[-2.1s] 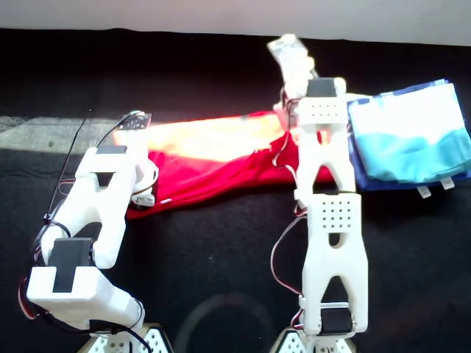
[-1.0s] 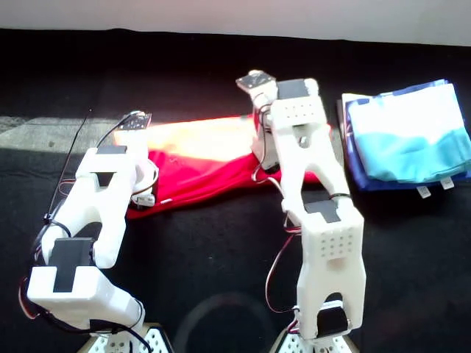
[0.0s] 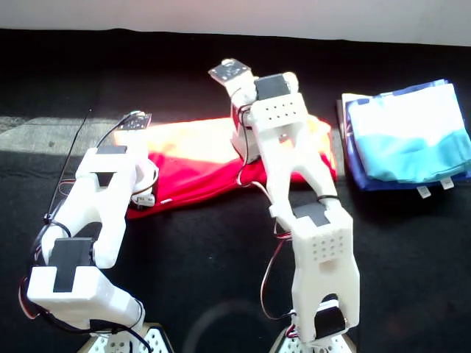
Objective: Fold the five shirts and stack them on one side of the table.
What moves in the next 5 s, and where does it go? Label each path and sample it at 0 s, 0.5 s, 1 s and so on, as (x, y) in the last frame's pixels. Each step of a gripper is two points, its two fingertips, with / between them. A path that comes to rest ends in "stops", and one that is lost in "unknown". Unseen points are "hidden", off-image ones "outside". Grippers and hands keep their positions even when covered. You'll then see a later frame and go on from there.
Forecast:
red shirt: (222, 161) (222, 161) (222, 161) (222, 161) (222, 161) (222, 161) (222, 161) (156, 178) (145, 179) (174, 170) (192, 161)
left gripper: (145, 190)/(138, 191) (145, 190)/(138, 191) (145, 190)/(138, 191) (138, 183)/(120, 188) (132, 177)/(102, 185) (139, 176)/(113, 179) (139, 176)/(127, 177) (57, 193)/(52, 195) (78, 176)/(73, 178) (163, 159)/(158, 159) (218, 149)/(213, 147)
right gripper: (250, 154)/(258, 152) (268, 155)/(275, 152) (258, 148)/(266, 145) (260, 143)/(267, 140) (261, 138)/(269, 135) (264, 131)/(272, 129) (291, 144)/(300, 142) (319, 203)/(328, 201) (319, 257)/(327, 257) (320, 269)/(328, 269) (321, 270)/(329, 270)

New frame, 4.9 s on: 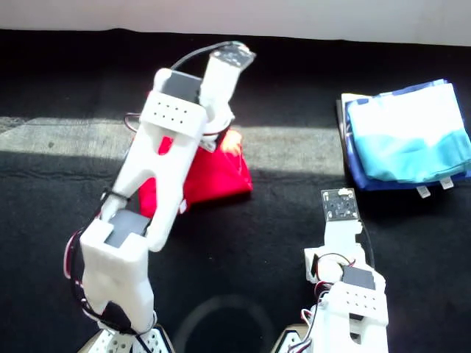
left gripper: (214, 149)/(209, 146) (233, 149)/(227, 148) (207, 145)/(197, 145) (199, 147)/(187, 147) (219, 156)/(209, 156) (239, 166)/(230, 165) (237, 157)/(229, 155) (210, 145)/(201, 144) (172, 145)/(164, 145) (156, 138)/(148, 139) (117, 173)/(109, 174)
right gripper: (321, 270)/(329, 270) (321, 270)/(329, 270) (321, 270)/(329, 270) (321, 270)/(329, 270) (321, 270)/(329, 270) (321, 270)/(329, 270) (321, 270)/(329, 270) (321, 270)/(329, 270) (322, 267)/(330, 268) (319, 247)/(330, 247) (283, 195)/(303, 192)

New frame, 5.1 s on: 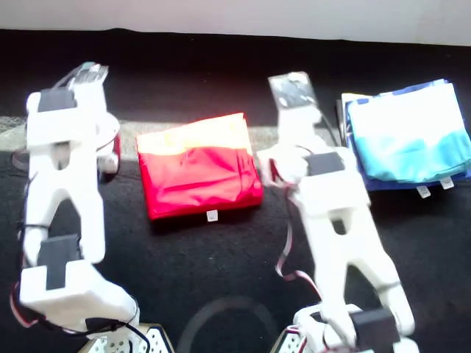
red shirt: (199, 167) (199, 167) (199, 165) (206, 159) (254, 134) (322, 128) (389, 123) (406, 124) (409, 126) (412, 128) (413, 129)
left gripper: (110, 179)/(102, 181) (88, 205)/(81, 206) (82, 210)/(75, 212) (83, 212)/(76, 213) (86, 217)/(79, 218) (85, 213)/(78, 214) (84, 208)/(77, 210) stops
right gripper: (275, 185)/(297, 181) (236, 166)/(265, 163) (226, 159)/(251, 155) (238, 151)/(246, 149) (283, 125)/(290, 124) (348, 126)/(355, 125) (414, 126)/(421, 126) (435, 126)/(443, 126) (445, 124)/(455, 126) (450, 125)/(463, 128) (442, 131)/(459, 134)

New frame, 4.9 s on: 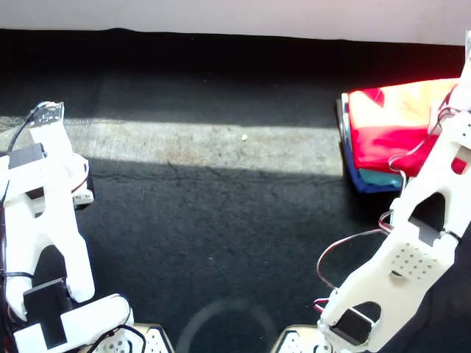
red shirt: (412, 128) (418, 134) stops
left gripper: (84, 207)/(77, 209) (81, 203)/(74, 205) (114, 224)/(107, 225) (139, 259)/(132, 259) (140, 274)/(133, 274) (140, 278)/(133, 277) (140, 282)/(133, 281) stops
right gripper: (441, 132)/(458, 135) (448, 128)/(462, 131) (430, 120)/(442, 123) (368, 186)/(378, 188) (332, 241)/(341, 243) (327, 255)/(335, 257) (322, 268)/(330, 270) (319, 274)/(327, 276) stops

